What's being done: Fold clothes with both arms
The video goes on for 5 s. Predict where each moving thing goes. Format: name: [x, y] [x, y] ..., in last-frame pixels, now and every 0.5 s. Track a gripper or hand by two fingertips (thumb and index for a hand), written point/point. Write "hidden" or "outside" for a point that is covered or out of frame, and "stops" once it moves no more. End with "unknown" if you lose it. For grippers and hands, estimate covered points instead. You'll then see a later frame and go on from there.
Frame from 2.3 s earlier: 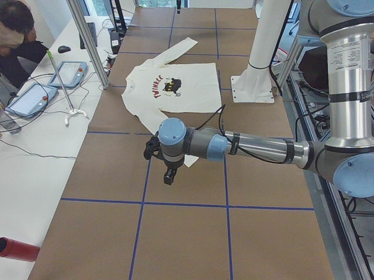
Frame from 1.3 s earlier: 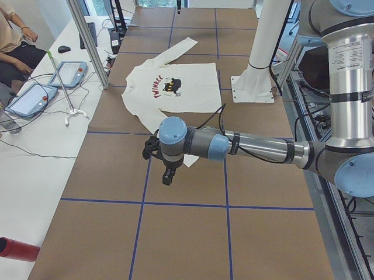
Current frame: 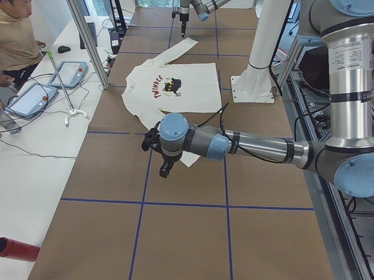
hand on the left: [13, 79]/[11, 84] [13, 56]/[11, 58] [14, 33]/[12, 31] [11, 30]/[9, 28] [9, 27]/[7, 24] [7, 25]/[6, 21] [7, 24]/[7, 21] [7, 24]/[9, 21] [8, 24]/[10, 21] stops
robot's left gripper: [166, 173]/[176, 155] [167, 173]/[176, 155] [167, 173]/[176, 155] [167, 174]/[176, 156] [167, 174]/[177, 156] [168, 174]/[177, 156] [166, 173]/[175, 155] [165, 171]/[175, 153] [165, 168]/[174, 150] [165, 164]/[173, 145] [169, 154]/[173, 136]
robot's right gripper: [183, 38]/[184, 35] [186, 38]/[187, 35] [186, 39]/[187, 36] [187, 39]/[188, 37] [188, 39]/[188, 37] [188, 38]/[188, 38] [183, 38]/[183, 37] [163, 38]/[163, 38] [159, 72]/[159, 72] [158, 97]/[161, 96] [155, 85]/[162, 84]

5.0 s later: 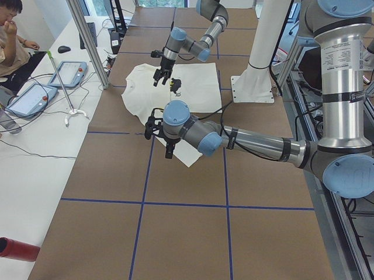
cream long-sleeve shirt: [170, 96] [170, 96] [170, 96] [170, 96] [170, 96] [170, 96] [170, 94] [170, 92] [171, 90] [172, 88] [172, 87]
hand on the left: [8, 23]/[12, 22] [9, 24]/[12, 21] [10, 24]/[12, 20] [11, 24]/[12, 20] [17, 27]/[19, 24] [23, 31]/[27, 30] [20, 28]/[25, 27] [12, 21]/[21, 21] [12, 21]/[17, 20] [12, 22]/[12, 19] [17, 35]/[17, 33]
robot's left gripper: [169, 154]/[173, 136] [176, 160]/[178, 143] [180, 161]/[181, 147] [182, 166]/[183, 153] [185, 169]/[186, 157] [187, 164]/[187, 158] [188, 148]/[188, 147] [178, 96]/[178, 96] [157, 58]/[157, 58] [162, 54]/[162, 54] [163, 57]/[161, 51]
robot's right gripper: [155, 87]/[162, 86] [155, 56]/[161, 54] [155, 50]/[161, 48] [156, 51]/[161, 49] [156, 51]/[161, 49] [156, 51]/[161, 49] [156, 51]/[162, 49] [159, 47]/[164, 46] [165, 41]/[168, 39] [166, 39]/[168, 37] [166, 42]/[169, 40]

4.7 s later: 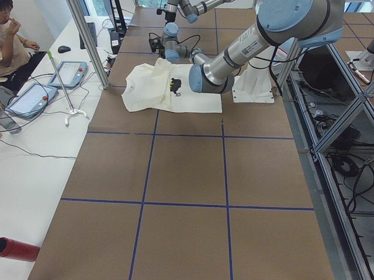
hand on the left: [12, 22]/[11, 19] [21, 43]/[21, 43] [30, 65]/[32, 66] [33, 69]/[36, 71] stops
hand on the right: [35, 46]/[39, 49] [38, 48]/[42, 50] [41, 51]/[46, 52] [42, 52]/[46, 52] [42, 53]/[45, 53] [42, 54]/[45, 53] [43, 53]/[46, 53] [44, 53]/[47, 53] [45, 52]/[47, 53] [46, 51]/[48, 52] [47, 50]/[49, 51]
robot's left gripper: [160, 56]/[160, 55] [168, 58]/[165, 49] [173, 68]/[171, 58] [174, 80]/[173, 69] [175, 85]/[173, 74] [175, 85]/[174, 74] [175, 85]/[174, 74] [192, 91]/[188, 81] [216, 112]/[211, 103] [220, 116]/[215, 108] [221, 115]/[216, 107]
robot's right gripper: [166, 39]/[168, 37] [167, 46]/[170, 44] [184, 60]/[189, 59] [206, 66]/[211, 63] [211, 66]/[216, 62] [213, 67]/[217, 63] [215, 66]/[215, 66] stops

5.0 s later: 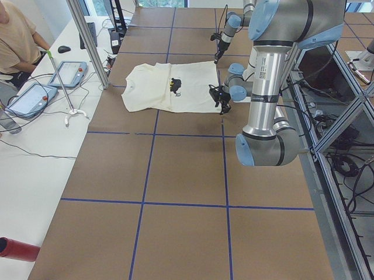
cream long-sleeve shirt: [172, 87] [172, 87] [172, 86] [172, 85] [174, 85] [174, 85] [167, 85] [163, 85] [161, 85] stops
hand on the left: [35, 68]/[37, 71] [35, 68]/[37, 71] [35, 68]/[37, 71] [32, 71]/[34, 74] [28, 78]/[28, 82] [24, 77]/[24, 81] [27, 42]/[33, 39] [27, 40]/[28, 37] [26, 38]/[24, 35] [24, 38]/[22, 35] [23, 38]/[19, 34]
hand on the right: [47, 50]/[49, 51] [47, 50]/[49, 51] [46, 50]/[49, 51] [46, 50]/[49, 51] [46, 50]/[49, 51] [46, 50]/[49, 51] [46, 49]/[49, 50] [37, 41]/[36, 41] [30, 35]/[26, 34] [27, 34]/[22, 33] [24, 32]/[18, 32]
robot's left gripper: [221, 115]/[216, 107] [219, 112]/[219, 110] [219, 106]/[219, 106] [223, 96]/[223, 96] [226, 91]/[226, 91] [208, 83]/[208, 83] [179, 82]/[179, 81] [156, 88]/[155, 87] [142, 101]/[142, 101] [141, 103]/[141, 103] [141, 101]/[141, 99]
robot's right gripper: [215, 64]/[215, 64] [215, 64]/[215, 64] [215, 64]/[215, 64] [219, 57]/[219, 57] [223, 49]/[223, 49] [207, 49]/[207, 49] [184, 48]/[184, 48] [163, 52]/[163, 52] [154, 55]/[155, 55] [154, 57]/[154, 57] [153, 58]/[153, 57]

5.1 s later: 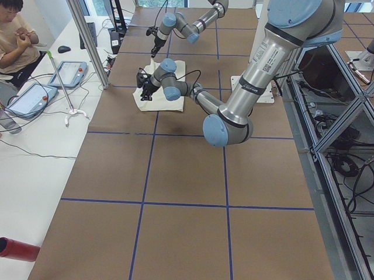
cream long-sleeve shirt: [160, 86] [160, 87] [160, 87] [160, 87] [160, 87] [160, 87] [160, 87] [172, 82] [184, 78] [195, 75] [205, 73]
hand on the left: [23, 38]/[19, 34] [22, 37]/[19, 34] [21, 36]/[20, 33] [20, 52]/[19, 50] [19, 73]/[17, 75] [18, 90]/[15, 95] stops
hand on the right: [23, 32]/[17, 32] [25, 32]/[21, 31] [27, 31]/[24, 30] [34, 34]/[34, 32] [44, 39]/[46, 37] [51, 43]/[56, 41] [51, 43]/[56, 41] [53, 41]/[57, 38] stops
robot's left gripper: [142, 100]/[142, 97] [147, 96]/[147, 91] [150, 94]/[150, 88] [151, 93]/[150, 87] [151, 94]/[151, 87] [152, 95]/[152, 89] [152, 96]/[152, 90] [152, 96]/[152, 90] [156, 95]/[155, 88] [161, 93]/[160, 86] [165, 90]/[164, 83]
robot's right gripper: [153, 58]/[154, 57] [164, 53]/[166, 52] [174, 55]/[177, 53] [179, 58]/[183, 56] [183, 63]/[187, 60] [183, 66]/[187, 63] [185, 65]/[185, 64] [189, 59]/[189, 59] [215, 53]/[215, 53] [234, 51]/[234, 51] [235, 51]/[235, 49]

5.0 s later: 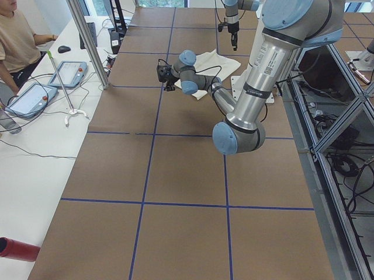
cream long-sleeve shirt: [205, 73] [205, 73] [205, 73] [205, 73] [203, 74] [202, 75] [200, 76] [192, 79] [183, 83] [177, 86] [176, 87]
robot's left gripper: [165, 90]/[163, 83] [168, 88]/[166, 80] [181, 84]/[179, 76] [194, 91]/[189, 85] [201, 98]/[196, 92] [199, 99]/[197, 95] [192, 97]/[191, 97] [161, 96]/[161, 95] [142, 91]/[142, 91] [143, 86]/[141, 82] [150, 85]/[148, 78]
robot's right gripper: [235, 51]/[236, 49] [226, 46]/[229, 43] [205, 44]/[210, 42] [182, 45]/[186, 43] [176, 47]/[181, 44] [175, 48]/[180, 45] [174, 49]/[179, 46] [174, 49]/[178, 47] [173, 50]/[177, 49] [176, 53]/[179, 52] [185, 68]/[187, 64]

